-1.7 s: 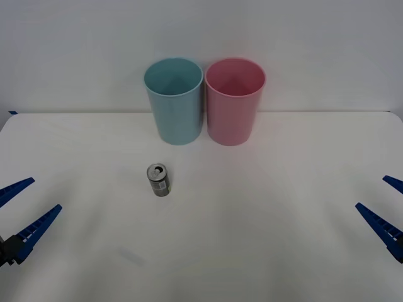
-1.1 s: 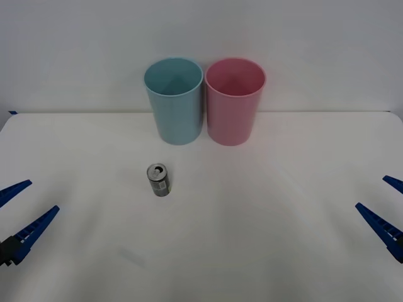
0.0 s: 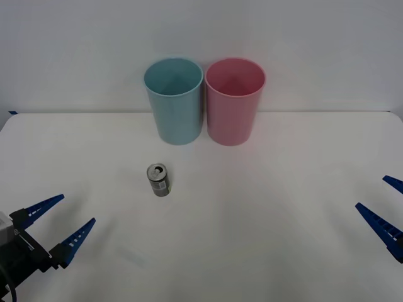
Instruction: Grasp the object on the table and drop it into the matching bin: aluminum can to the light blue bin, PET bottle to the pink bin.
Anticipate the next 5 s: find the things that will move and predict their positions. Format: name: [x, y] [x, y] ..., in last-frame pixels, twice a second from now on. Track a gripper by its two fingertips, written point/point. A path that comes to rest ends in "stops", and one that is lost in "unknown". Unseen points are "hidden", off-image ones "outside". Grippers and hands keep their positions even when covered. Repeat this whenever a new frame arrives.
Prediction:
black aluminum can: [159, 180] [159, 180] [159, 180] [159, 180] [159, 180] [159, 180] [159, 179] [159, 179] [149, 174] [136, 168] [115, 142]
robot's left gripper: [90, 219]/[61, 197] [112, 219]/[86, 200] [134, 213]/[106, 193] [148, 206]/[121, 186] [166, 196]/[139, 177] [176, 187]/[150, 169] [179, 184]/[153, 166] [172, 178]/[161, 171] [166, 173]/[164, 172] [146, 163]/[144, 162] [128, 137]/[126, 136]

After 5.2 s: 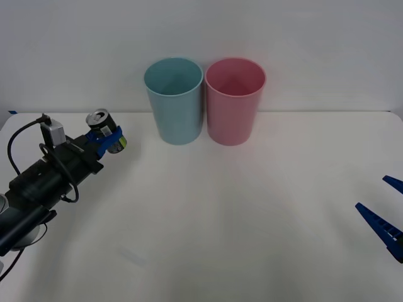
black aluminum can: [106, 131] [96, 101] [98, 66] [114, 44] [133, 31] [150, 23] [157, 23] [169, 76] hidden hidden hidden
robot's left gripper: [118, 126]/[116, 125] [108, 95]/[106, 94] [109, 60]/[107, 60] [125, 37]/[122, 36] [145, 24]/[143, 24] [162, 17]/[160, 16] [168, 17]/[166, 16] [180, 20]/[159, 14] [182, 25]/[152, 17] [166, 35]/[136, 27] [137, 55]/[107, 45]

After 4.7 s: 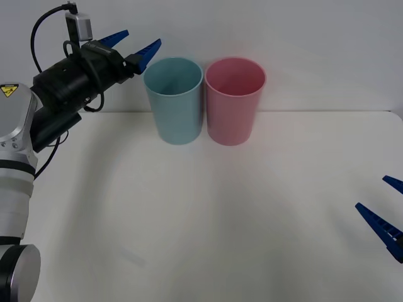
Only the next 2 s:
robot's left gripper: [158, 41]/[128, 32] [127, 65]/[96, 53] [89, 105]/[58, 87] [56, 148]/[25, 123] [32, 189]/[2, 161]

